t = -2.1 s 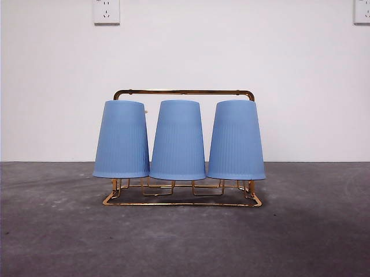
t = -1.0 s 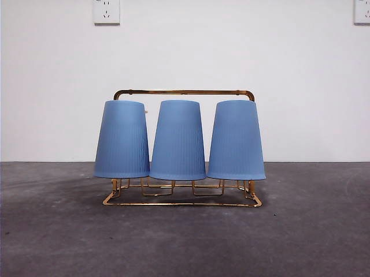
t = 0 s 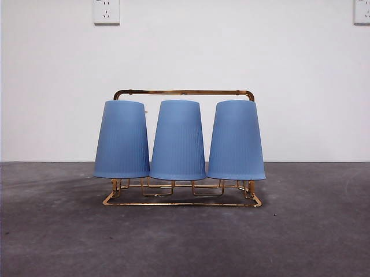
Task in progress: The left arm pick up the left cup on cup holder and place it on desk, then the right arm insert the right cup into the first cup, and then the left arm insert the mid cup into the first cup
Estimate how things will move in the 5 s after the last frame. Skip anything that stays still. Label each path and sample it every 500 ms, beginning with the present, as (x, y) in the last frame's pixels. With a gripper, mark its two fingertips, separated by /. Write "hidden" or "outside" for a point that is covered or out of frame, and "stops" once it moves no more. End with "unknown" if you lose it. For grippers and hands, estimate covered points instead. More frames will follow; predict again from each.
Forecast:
blue ribbed cup: (236, 141) (236, 141) (236, 141) (236, 132) (234, 117) (250, 42) (255, 9) (223, 75) (186, 162) (182, 201) (182, 201)
right black gripper: outside (239, 25)/(282, 59) (220, 81)/(264, 102) (214, 106)/(257, 117) (216, 92)/(255, 99) outside outside (200, 32)/(258, 44) (157, 116)/(219, 120) (148, 147)/(216, 148) (254, 0)/(310, 17)

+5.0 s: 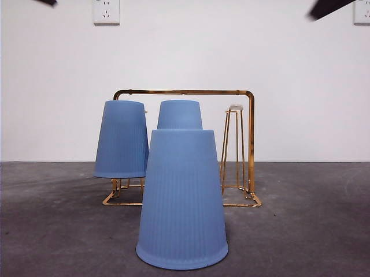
blue ribbed cup: (123, 140) (123, 140) (123, 140) (123, 140) (123, 140) (124, 139) (124, 132) (121, 89) (106, 23) (112, 1) (162, 18)
left black gripper: (55, 4)/(92, 0) (78, 73)/(117, 47) (93, 92)/(132, 65) (103, 110)/(144, 93) (106, 117)/(147, 105) (109, 115)/(143, 107) (108, 107)/(140, 99) (101, 64)/(133, 55) (80, 0)/(112, 0) outside outside

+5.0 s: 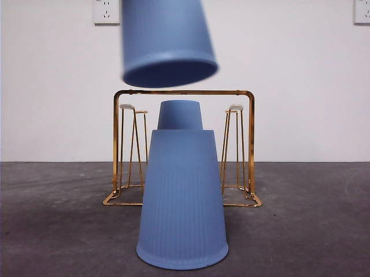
blue ribbed cup: (182, 201) (184, 201) (190, 202) (190, 207) stops
blue ribbed cup: (164, 19) (184, 73) (192, 150) (190, 179) stops
blue ribbed cup: (180, 141) (180, 141) (180, 141) (180, 141) (180, 141) (180, 141) (180, 141) (178, 122) (194, 49) (201, 0) (185, 29)
left black gripper: outside (155, 37)/(208, 25) (171, 99)/(221, 85) (174, 89)/(224, 54) outside outside outside outside outside outside outside
right black gripper: outside outside outside outside outside (158, 47)/(201, 64) (151, 113)/(192, 119) (157, 94)/(192, 100) (157, 54)/(195, 61) outside outside

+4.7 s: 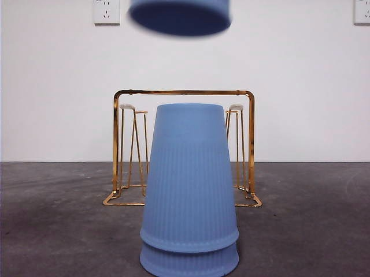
blue ribbed cup: (183, 0) (187, 55) (190, 124) (191, 152) stops
right black gripper: outside (150, 29)/(220, 33) (144, 43)/(216, 57) outside outside outside outside outside outside outside outside

